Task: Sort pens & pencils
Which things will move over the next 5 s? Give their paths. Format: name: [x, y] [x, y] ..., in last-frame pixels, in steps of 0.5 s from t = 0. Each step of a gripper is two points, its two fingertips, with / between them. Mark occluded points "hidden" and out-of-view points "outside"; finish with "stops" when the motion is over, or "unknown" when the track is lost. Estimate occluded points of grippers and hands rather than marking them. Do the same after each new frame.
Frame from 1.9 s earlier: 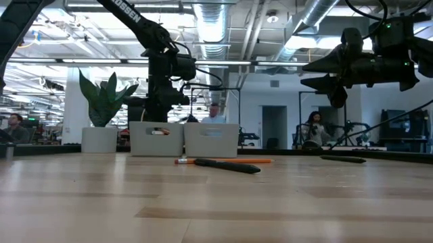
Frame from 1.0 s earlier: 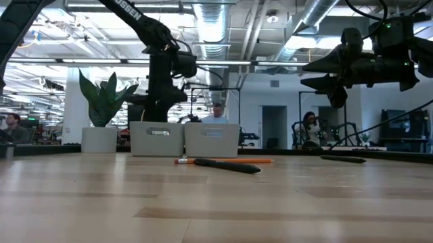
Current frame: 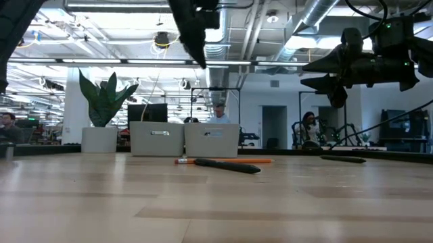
robot's left gripper: [204, 68]/[204, 67] [219, 58]/[222, 56] [225, 112]/[228, 111] [228, 121]/[236, 119] [230, 141]/[239, 142] [227, 162]/[235, 165] [231, 163]/[238, 166] [231, 164]/[239, 166] [232, 164]/[238, 166] [235, 165]/[237, 165] [237, 165]/[237, 165]

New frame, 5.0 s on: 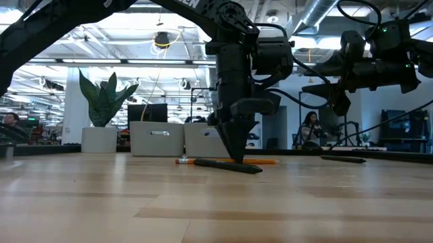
orange pencil: [227, 161] [227, 161] [227, 161] [215, 133] [202, 104] [189, 75] [168, 91] [160, 108] [164, 115] [163, 120] hidden
robot's left gripper: [237, 165]/[237, 165] [237, 165]/[238, 165] [233, 163]/[234, 163] [221, 128]/[221, 128] [210, 100]/[210, 99] [192, 76]/[191, 75] [167, 87]/[166, 86] [159, 111]/[158, 111] [166, 116]/[165, 116] [164, 121]/[163, 121] [159, 140]/[159, 140]

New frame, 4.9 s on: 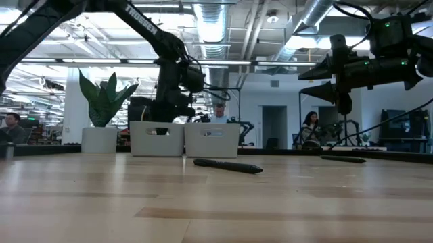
robot's left gripper: [160, 137]/[159, 137] [166, 140]/[165, 140] [162, 140]/[160, 140] [160, 140]/[158, 139] [154, 124]/[152, 124] [160, 89]/[159, 88] [185, 17]/[186, 16] outside [145, 8]/[145, 6] [118, 28]/[118, 26] [115, 41]/[115, 40]
robot's right gripper: [298, 79]/[300, 91] [298, 80]/[301, 92] [298, 80]/[301, 92] [298, 80]/[301, 92] [298, 80]/[300, 92] [298, 76]/[300, 89] [297, 42]/[294, 57] [289, 8]/[284, 25] [303, 19]/[306, 35] [321, 61]/[333, 73] [319, 99]/[332, 106]

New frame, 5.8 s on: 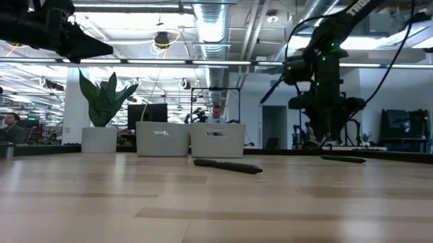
black pen: [343, 159] [343, 159] [343, 159] [344, 159] [343, 159] [338, 159] [318, 142] [298, 126] [277, 109] [233, 73] [224, 84]
robot's right gripper: [320, 140]/[333, 141] [324, 156]/[336, 155] [319, 163]/[332, 164] [318, 163]/[331, 163] [318, 163]/[330, 163] [321, 163]/[325, 163] [320, 162]/[324, 162] [302, 147]/[305, 147] [264, 109]/[267, 110] [225, 66]/[228, 69] [215, 72]/[218, 75]

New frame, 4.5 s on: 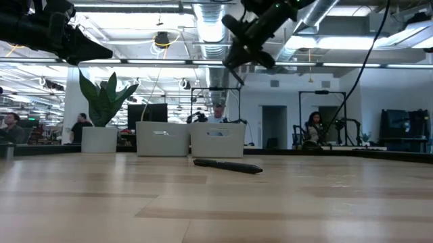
black pen: [233, 73] [224, 84] [219, 117] [221, 133] hidden hidden hidden hidden hidden hidden hidden
robot's right gripper: [225, 66]/[228, 69] [215, 72]/[218, 75] [208, 109]/[210, 111] [217, 129]/[220, 131] [219, 133]/[223, 134] [218, 131]/[225, 134] [233, 75]/[239, 81] [310, 24]/[316, 33] [363, 0]/[372, 15] outside outside

